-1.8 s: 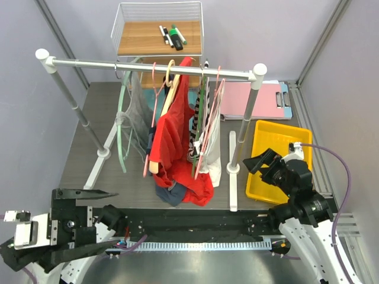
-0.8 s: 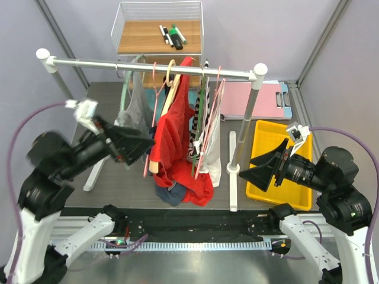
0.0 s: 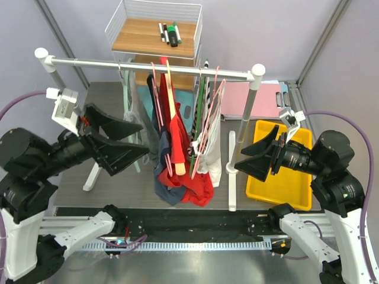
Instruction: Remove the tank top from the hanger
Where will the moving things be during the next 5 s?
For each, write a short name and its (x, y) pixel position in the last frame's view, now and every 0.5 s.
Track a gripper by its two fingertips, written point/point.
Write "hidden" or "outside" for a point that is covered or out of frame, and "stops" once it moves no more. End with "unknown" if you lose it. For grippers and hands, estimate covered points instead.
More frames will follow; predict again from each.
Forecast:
robot's left gripper: (144, 125)/(151, 143) (203, 126)/(213, 145) (184, 125)/(196, 143) (184, 128)/(197, 147) (190, 126)/(202, 141) (203, 121)/(216, 130) (205, 115)/(219, 122) (206, 115)/(217, 120) (212, 116)/(219, 120) (211, 116)/(215, 117) (212, 116)/(212, 116)
robot's right gripper: (235, 164)/(241, 150) (233, 157)/(239, 146) (226, 142)/(233, 135) (207, 138)/(213, 134) (219, 135)/(224, 130) (229, 139)/(236, 135) (237, 145)/(245, 141) (252, 152)/(259, 148) (257, 156)/(265, 152) (259, 158)/(266, 155) (259, 158)/(267, 155)

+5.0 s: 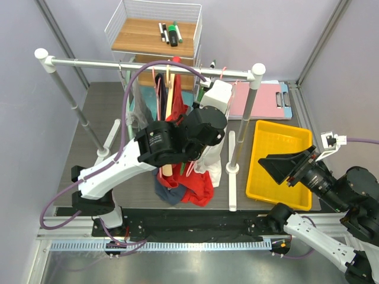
pink wire hanger: (213, 121) (207, 119) (199, 120) (180, 130) (162, 147) (156, 155) (156, 157) (157, 157) (158, 158) (162, 163) (171, 152)
white tank top: (212, 148) (209, 147) (204, 148) (195, 157) (187, 169) (184, 176) (183, 177) (184, 178) (189, 178) (197, 179) (192, 194)
black and white striped tank top: (200, 127) (201, 127) (201, 129) (201, 130) (201, 131) (201, 132) (201, 133) (201, 133) (201, 133) (201, 134) (200, 137)
robot's left gripper: (212, 116)/(212, 116) (210, 115)/(210, 115) (197, 119)/(197, 119) (171, 131)/(171, 131) (154, 153)/(154, 153) (146, 159)/(146, 159) (148, 161)/(148, 162) (150, 161)/(150, 161) (152, 162)/(152, 162) (155, 167)/(155, 167) (155, 160)/(155, 160)
robot's right gripper: (259, 158)/(267, 155) (255, 157)/(263, 153) (244, 156)/(254, 152) (233, 155)/(242, 148) (218, 156)/(223, 145) (203, 151)/(207, 140) (201, 148)/(204, 140) (203, 148)/(204, 145) (226, 138)/(226, 138) (244, 131)/(244, 131) (231, 157)/(231, 157)

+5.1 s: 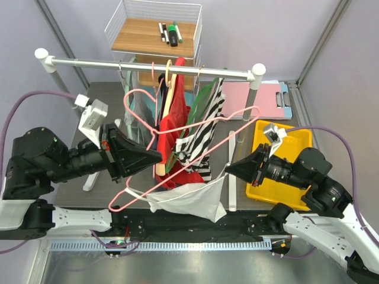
pink wire hanger: (174, 148) (223, 144) (219, 130) (242, 120) (261, 114) (262, 113) (262, 112) (266, 111) (273, 110) (259, 114) (236, 120)
white tank top: (189, 198) (198, 203) (201, 198) (207, 199) (213, 199) (214, 199) (215, 198) (218, 201) (223, 207) (234, 198) (247, 182)
robot's left gripper: (164, 156)/(164, 156) (212, 152)/(212, 152) (205, 132)/(205, 133) (216, 127)/(216, 127) (254, 120)/(254, 120) (252, 116)/(253, 116) (251, 114)/(252, 114) (255, 111)/(255, 111) (265, 111)/(265, 111) (266, 107)/(266, 107) (219, 121)/(219, 121)
robot's right gripper: (226, 167)/(226, 167) (218, 188)/(218, 181) (223, 188)/(226, 169) (238, 184)/(243, 158) (233, 182)/(234, 160) (224, 181)/(222, 170) (222, 179)/(220, 173) (221, 177)/(221, 177) (225, 179)/(225, 179) (236, 181)/(236, 181) (275, 143)/(275, 143)

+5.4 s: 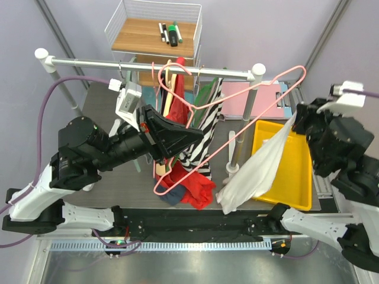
pink wire hanger: (219, 124) (208, 131) (195, 139) (177, 152) (176, 164) (169, 170) (163, 166) (170, 151) (189, 129) (207, 122) (221, 119)
white tank top: (256, 170) (289, 128) (279, 149) (270, 156) stops
robot's left gripper: (200, 132)/(200, 132) (193, 137)/(193, 137) (176, 143)/(176, 144) (166, 156)/(166, 157) (170, 164)/(170, 164) (169, 172)/(169, 172) (154, 173)/(154, 173) (163, 152)/(163, 152) (184, 128)/(184, 128) (205, 118)/(205, 118) (227, 117)/(228, 117)
robot's right gripper: (300, 104)/(300, 104) (333, 63)/(334, 63) (307, 98)/(307, 98) (284, 137)/(284, 137) (270, 149)/(285, 160) (271, 145)/(291, 157) (252, 154)/(269, 156) (239, 158)/(249, 151) (239, 147)/(253, 143) (244, 146)/(260, 144) (255, 144)/(271, 140)

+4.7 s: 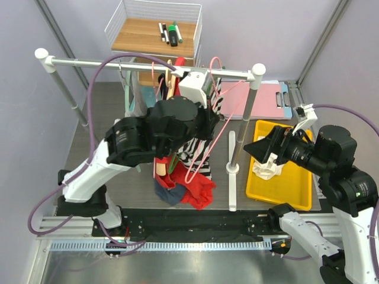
pink wire hanger: (213, 120) (225, 118) (231, 120) (232, 123) (234, 124) (238, 124) (239, 122) (238, 125) (235, 123) (231, 120) (229, 118)
green hanger: (193, 121) (193, 121) (193, 121) (193, 121) (193, 121) (193, 121) (193, 121) (193, 121) (189, 121) (184, 120) (171, 126)
black and white striped tank top: (200, 137) (200, 137) (200, 137) (200, 137) (200, 137) (200, 137) (200, 137) (200, 137) (198, 137) (196, 137) (189, 140)
robot's left gripper: (216, 116)/(216, 116) (229, 114)/(229, 114) (235, 114)/(235, 114) (235, 119)/(236, 119) (226, 121)/(238, 126) (199, 121)/(216, 131) (181, 103)/(196, 109) (192, 105)/(202, 110) (198, 107)/(201, 108) (196, 106)/(197, 106) (166, 114)/(166, 114)
robot's right gripper: (245, 146)/(261, 144) (257, 143)/(273, 141) (257, 145)/(274, 142) (257, 146)/(275, 144) (256, 148)/(273, 146) (256, 156)/(273, 153) (255, 162)/(272, 160) stops

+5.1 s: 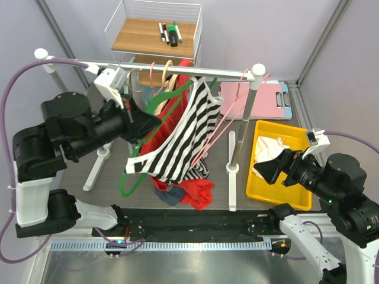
pink wire hanger: (230, 117) (232, 121) (233, 123) (234, 125) (238, 125) (235, 128) (237, 126) (239, 124) (239, 123) (240, 122) (240, 118)
green hanger: (161, 131) (143, 171) (136, 213) (165, 216) (188, 205) (185, 190) (188, 189) (191, 189) (190, 189) (182, 192) (175, 193)
black and white striped tank top: (183, 142) (165, 177) (152, 208) (174, 210) (192, 206) (189, 198) (192, 196) (195, 195) (196, 194) (199, 191) (200, 191)
robot's left gripper: (158, 119)/(158, 120) (131, 166)/(131, 166) (131, 208)/(131, 208) (163, 212)/(163, 213) (190, 198)/(190, 199) (183, 183)/(183, 183) (191, 184)/(191, 185) (191, 184)/(191, 185) (185, 182)/(185, 182) (175, 188)/(175, 188) (167, 188)/(167, 188)
robot's right gripper: (255, 164)/(273, 162) (252, 169)/(270, 166) (249, 175)/(263, 170) (250, 178)/(263, 174) (257, 183)/(268, 178) (250, 186)/(256, 180) (244, 181)/(249, 176) (243, 177)/(245, 175) (251, 175)/(251, 175) (262, 173)/(262, 173) (259, 175)/(260, 175)

